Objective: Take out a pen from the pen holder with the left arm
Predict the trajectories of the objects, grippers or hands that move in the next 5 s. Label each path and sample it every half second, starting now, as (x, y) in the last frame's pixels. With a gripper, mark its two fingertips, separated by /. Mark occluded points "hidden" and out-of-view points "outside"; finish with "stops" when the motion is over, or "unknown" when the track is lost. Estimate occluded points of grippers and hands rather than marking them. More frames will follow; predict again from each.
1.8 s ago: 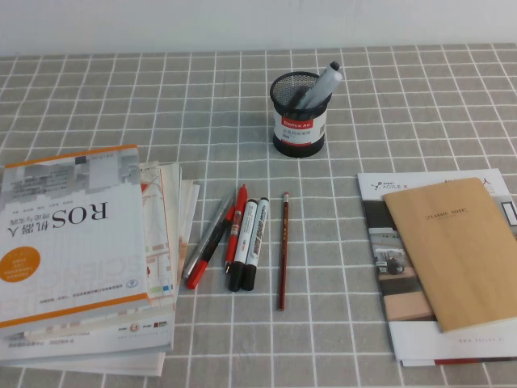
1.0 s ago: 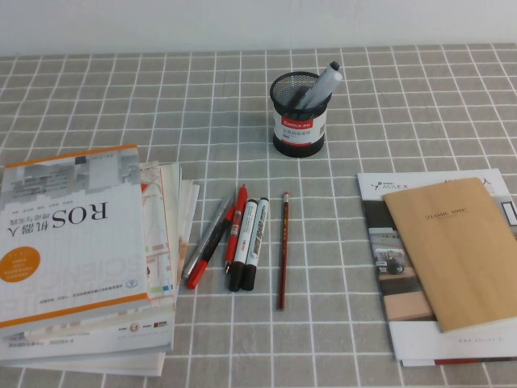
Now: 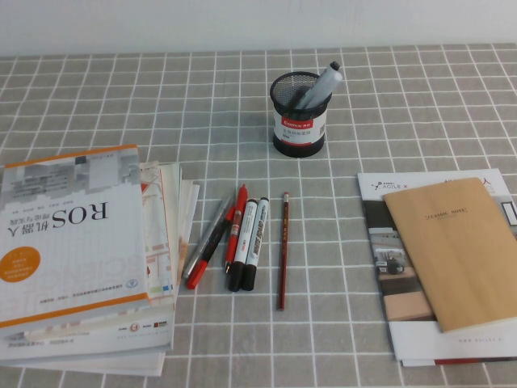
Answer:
black robot gripper: outside outside (166, 61)/(131, 39) (249, 49)/(215, 27) (354, 57)/(322, 38) (347, 94)/(315, 76) (343, 92)/(322, 80) outside outside outside outside

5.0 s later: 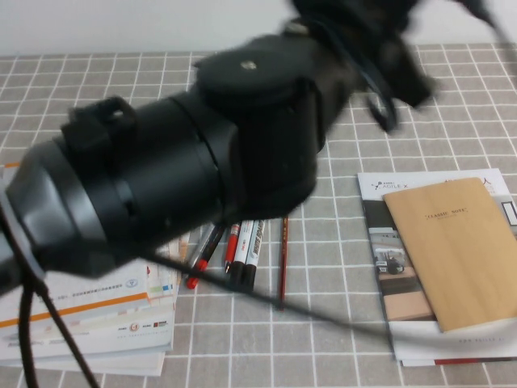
white marker pen: hidden hidden (212, 289) (196, 251) (210, 244) (225, 238) stops
black robot gripper: outside outside (238, 241)/(221, 241) (202, 203)/(188, 205) (221, 201)/(206, 202) (240, 199)/(225, 200) (242, 172)/(211, 172) (205, 105)/(171, 103) outside outside outside

